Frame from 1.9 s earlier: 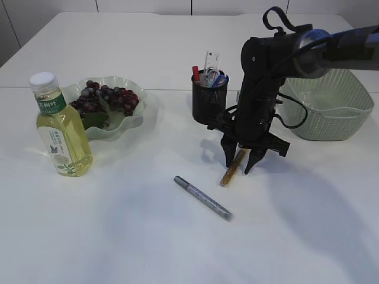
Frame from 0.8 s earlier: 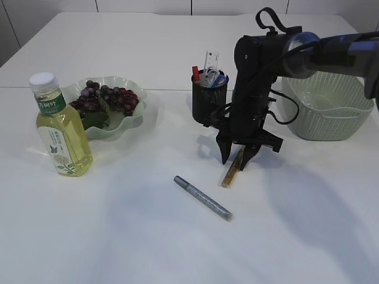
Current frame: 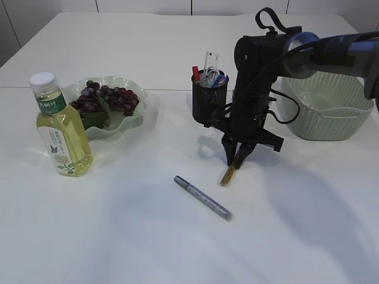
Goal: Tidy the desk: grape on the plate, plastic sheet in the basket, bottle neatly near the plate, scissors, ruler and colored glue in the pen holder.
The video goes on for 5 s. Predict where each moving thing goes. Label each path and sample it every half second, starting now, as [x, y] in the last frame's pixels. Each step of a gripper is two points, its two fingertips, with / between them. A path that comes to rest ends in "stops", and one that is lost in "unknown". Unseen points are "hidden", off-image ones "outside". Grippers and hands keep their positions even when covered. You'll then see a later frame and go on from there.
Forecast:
gold glitter glue pen: [233, 167] [233, 167] [232, 156] [248, 160] [251, 138] [238, 96] [231, 38] [214, 32] [210, 57] [207, 82] hidden
robot's right gripper: [229, 162]/[236, 164] [231, 162]/[233, 163] [228, 152]/[231, 152] [243, 154]/[246, 154] [246, 134]/[248, 133] [237, 101]/[239, 101] [228, 40]/[230, 40] [212, 34]/[214, 34] [207, 51]/[209, 51] [203, 53]/[214, 51] [207, 48]/[219, 46]

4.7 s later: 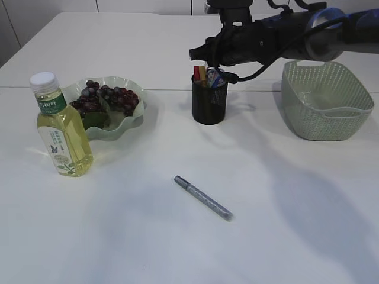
silver glitter glue pen: [203, 198] [203, 198] [203, 198] [203, 198] [203, 198] [203, 198] [203, 198] [203, 198] [203, 199] [201, 197] [200, 175]
robot's right gripper: [203, 55]/[215, 53] [197, 45]/[211, 44] [185, 102]/[197, 98] [183, 139]/[195, 135] [186, 187]/[197, 179] [195, 194]/[204, 185] [198, 201]/[208, 191] [198, 206]/[208, 195] [199, 208]/[208, 198] [202, 203]/[204, 201] [194, 171]/[196, 170]

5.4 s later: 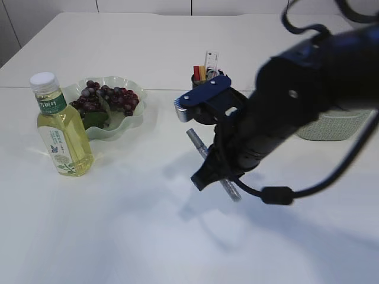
silver glitter glue pen: [213, 165] [207, 113] [205, 80] [203, 46] [215, 47] [216, 47] [214, 49] [209, 93] [208, 96] stops
robot's right gripper: [210, 170]/[213, 169] [209, 123]/[211, 121] [222, 32]/[225, 32] [201, 47]/[203, 46] [214, 50]/[216, 49] [214, 46]/[216, 46] [211, 51]/[213, 50] [206, 55]/[218, 52] [205, 52]/[221, 50] [235, 9]/[255, 10] [275, 25]/[301, 25]

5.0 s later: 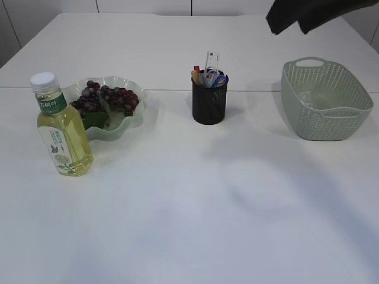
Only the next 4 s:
robot's right gripper: [275, 25]/[301, 25] outside outside stops

